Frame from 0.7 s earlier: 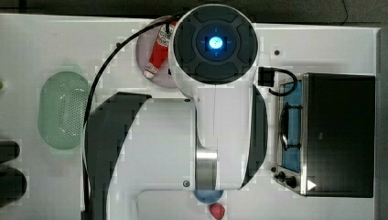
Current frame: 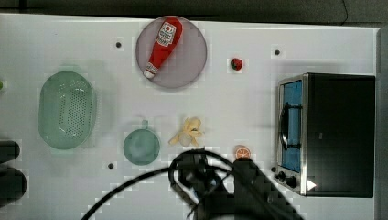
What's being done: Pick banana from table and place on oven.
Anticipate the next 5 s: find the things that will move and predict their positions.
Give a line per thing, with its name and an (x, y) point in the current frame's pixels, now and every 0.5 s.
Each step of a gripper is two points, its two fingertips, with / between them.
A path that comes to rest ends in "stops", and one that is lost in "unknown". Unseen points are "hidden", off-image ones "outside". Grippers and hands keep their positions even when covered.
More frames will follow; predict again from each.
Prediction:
peeled toy banana: (187, 132) (187, 132) (187, 132) (187, 132) hidden hidden hidden (201, 117) (225, 131) (282, 136) (305, 137)
gripper: (235, 202)/(199, 160) (215, 147)/(190, 120) (206, 148)/(186, 128) (203, 136)/(185, 117) (197, 145)/(181, 129) (189, 138)/(182, 132) (194, 142)/(187, 135) (201, 133)/(191, 123) (226, 158)/(213, 143) (290, 151)/(279, 139) (355, 159)/(345, 150)

